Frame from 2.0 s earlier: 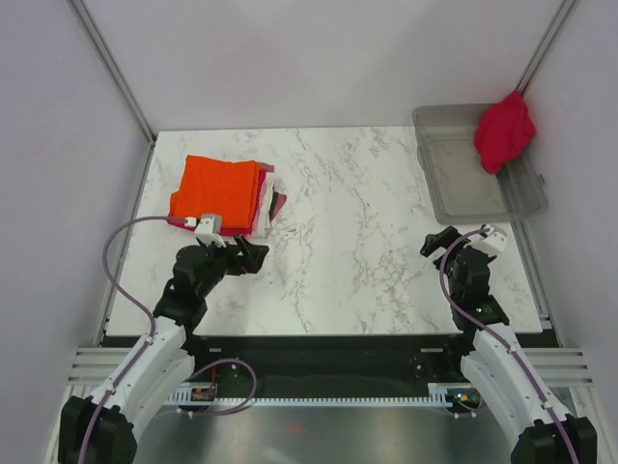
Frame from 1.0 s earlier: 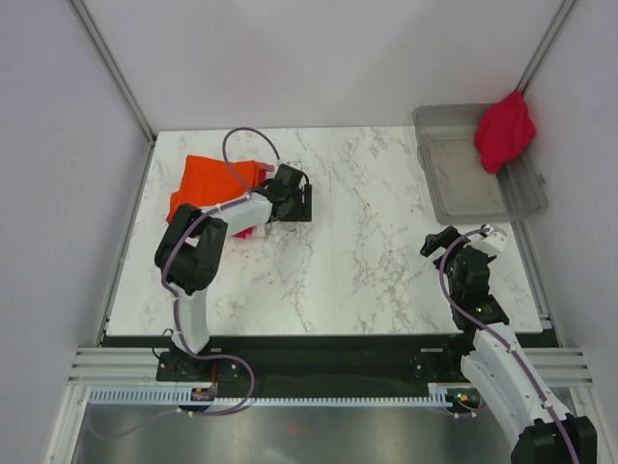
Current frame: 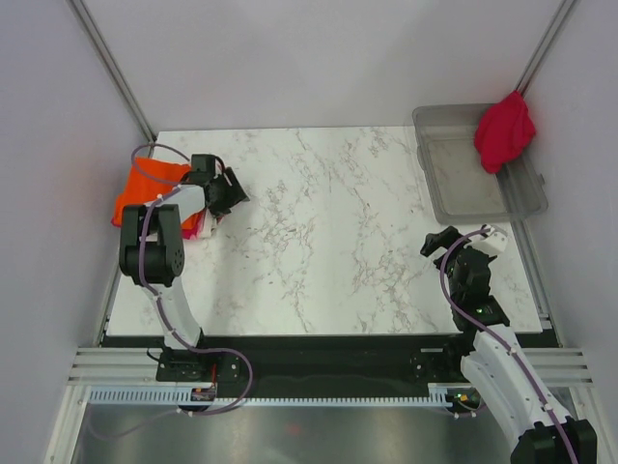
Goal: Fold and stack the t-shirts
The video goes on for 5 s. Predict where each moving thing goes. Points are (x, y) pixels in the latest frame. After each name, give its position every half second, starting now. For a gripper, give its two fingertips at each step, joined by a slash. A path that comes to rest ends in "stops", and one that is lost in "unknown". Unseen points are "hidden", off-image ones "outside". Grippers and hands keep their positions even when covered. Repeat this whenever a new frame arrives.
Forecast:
crimson t-shirt: (504, 131) (504, 131) (504, 131) (504, 131) (503, 124) (436, 139) (334, 171) (328, 206) (328, 206) (328, 207) (316, 206)
robot's left gripper: (231, 210)/(249, 199) (264, 211)/(291, 204) (236, 239)/(264, 232) (231, 232)/(257, 225) (227, 230)/(254, 223) (236, 232)/(262, 227) (234, 228)/(260, 224) (263, 225)/(287, 221) (279, 221)/(297, 216) (288, 219)/(288, 219) (321, 165)/(321, 165)
robot's right gripper: (428, 235)/(454, 250) (453, 154)/(481, 175) (484, 150)/(503, 174) (495, 147)/(511, 168) (495, 148)/(495, 148) (399, 107)/(399, 107) (351, 180)/(378, 180) (388, 206)/(409, 208) (383, 211)/(404, 213) (384, 209)/(405, 211) (408, 195)/(430, 200)

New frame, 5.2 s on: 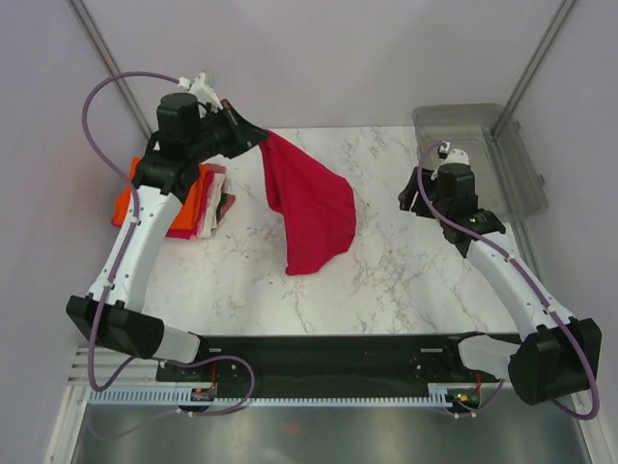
crimson t-shirt: (310, 205) (297, 239) (295, 241) (297, 237) (300, 229) (295, 211) (310, 223) (327, 243) stops
robot's left gripper: (271, 135)/(271, 135) (272, 179)/(272, 179) (266, 185)/(266, 185) (260, 189)/(260, 189) (254, 195)/(254, 195) (245, 193)/(245, 193) (201, 191)/(201, 191) (251, 214)/(276, 206) (244, 238)/(270, 232) (232, 248)/(260, 236) (232, 252)/(258, 239)
robot's right gripper: (400, 196)/(421, 200) (328, 261)/(343, 255) (311, 298)/(326, 289) (291, 300)/(306, 290) (311, 278)/(311, 278) (371, 176)/(371, 176) (410, 175)/(410, 175) (389, 175)/(414, 182) (390, 233)/(402, 235) (381, 261)/(389, 263) (381, 262)/(383, 262)

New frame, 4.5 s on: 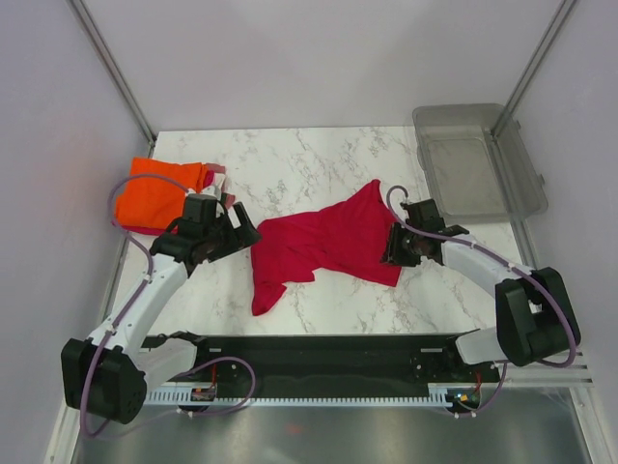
robot's left gripper: (232, 249)/(260, 237) (232, 253)/(258, 240) (238, 262)/(264, 248) (245, 271)/(270, 258) stops
robot's right gripper: (381, 261)/(389, 263) (381, 262)/(382, 262) (383, 243)/(383, 243) (382, 262)/(384, 262) (378, 264)/(388, 267) (382, 262)/(392, 265) (379, 262)/(388, 265) (375, 260)/(383, 262) (376, 258)/(380, 259) (379, 258)/(380, 258) (374, 252)/(380, 254)

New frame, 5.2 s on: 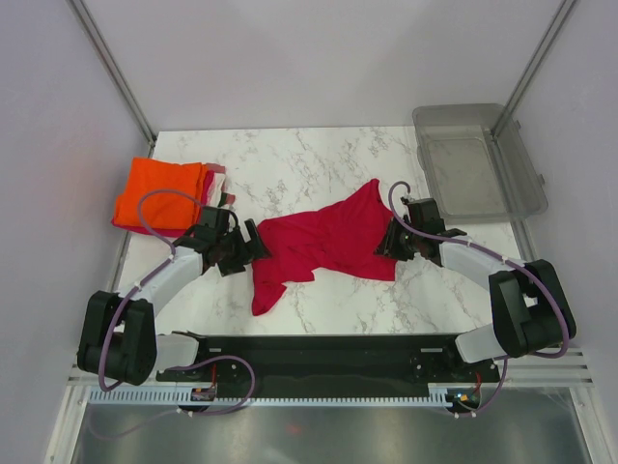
crimson t-shirt: (328, 244) (328, 244) (326, 240) (327, 239) (329, 238) (336, 237) (341, 243) stops
robot's left gripper: (245, 267)/(270, 255) (246, 267)/(270, 255) (247, 269)/(272, 257) (257, 272)/(268, 268) (257, 256)/(257, 256) (267, 255)/(267, 255) (249, 245)/(271, 236) (228, 253)/(255, 241) (268, 274)/(290, 270) (265, 283)/(288, 279) (254, 293)/(273, 288)
robot's right gripper: (374, 253)/(379, 254) (375, 254)/(376, 255) (376, 225)/(376, 225) (386, 197)/(386, 197) (408, 196)/(408, 196) (436, 184)/(436, 184) (432, 185)/(432, 185) (426, 194)/(426, 194) (423, 202)/(423, 202) stops

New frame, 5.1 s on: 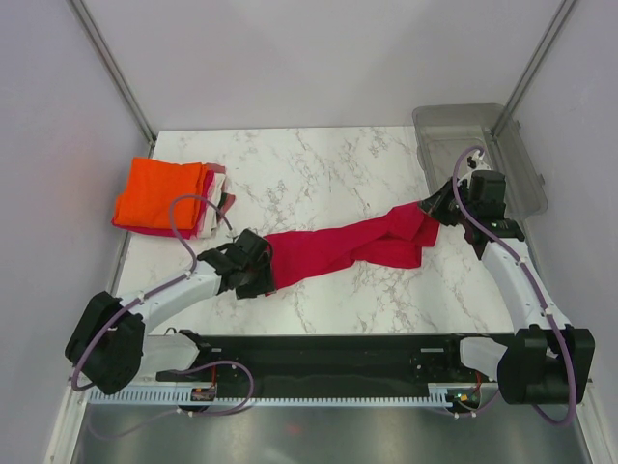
crimson t-shirt: (341, 246) (341, 246) (341, 245) (338, 243) (344, 252) (349, 261) (341, 222) (317, 137) (318, 159) (323, 199) (325, 210)
robot's left gripper: (256, 294)/(274, 289) (267, 292)/(279, 289) (267, 285)/(267, 285) (249, 233)/(249, 233) (211, 118)/(211, 118) (119, 162)/(119, 162) (198, 136)/(198, 136) (184, 57)/(184, 57) (230, 152)/(230, 152) (230, 230)/(230, 230) (223, 259)/(223, 259)
robot's right gripper: (419, 205)/(419, 205) (419, 206)/(419, 206) (417, 207)/(417, 207) (410, 185)/(410, 185) (430, 85)/(430, 85) (545, 154)/(545, 154) (464, 80)/(464, 80) (456, 15)/(456, 15) (420, 128)/(420, 128) (409, 223)/(409, 223) (418, 264)/(418, 264)

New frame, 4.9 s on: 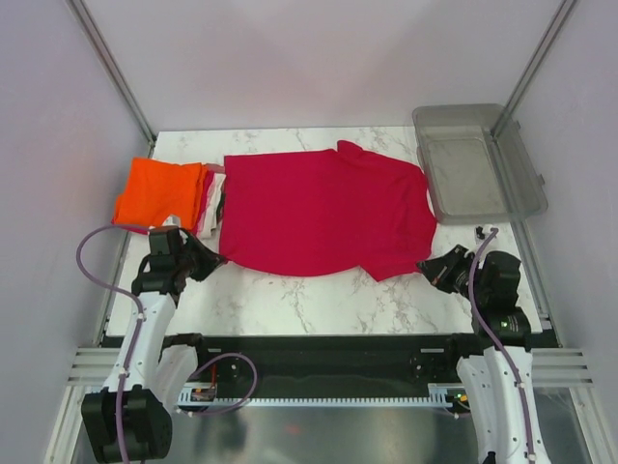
crimson t-shirt: (325, 211) (325, 206) (325, 200) (325, 199) stops
robot's left gripper: (223, 258)/(223, 258) (221, 241)/(221, 241) (222, 230)/(222, 230) (222, 227)/(222, 227) (222, 223)/(222, 223) (223, 221)/(223, 221) (227, 214)/(227, 214) (217, 219)/(234, 197) (226, 265)/(238, 245) (222, 265)/(229, 244) (221, 265)/(227, 246)
robot's right gripper: (417, 263)/(417, 263) (422, 237)/(422, 237) (415, 199)/(415, 199) (408, 189)/(408, 189) (405, 180)/(405, 180) (398, 172)/(398, 172) (393, 164)/(396, 166) (392, 183)/(416, 196) (413, 231)/(424, 244) (412, 231)/(419, 244) (413, 226)/(413, 226)

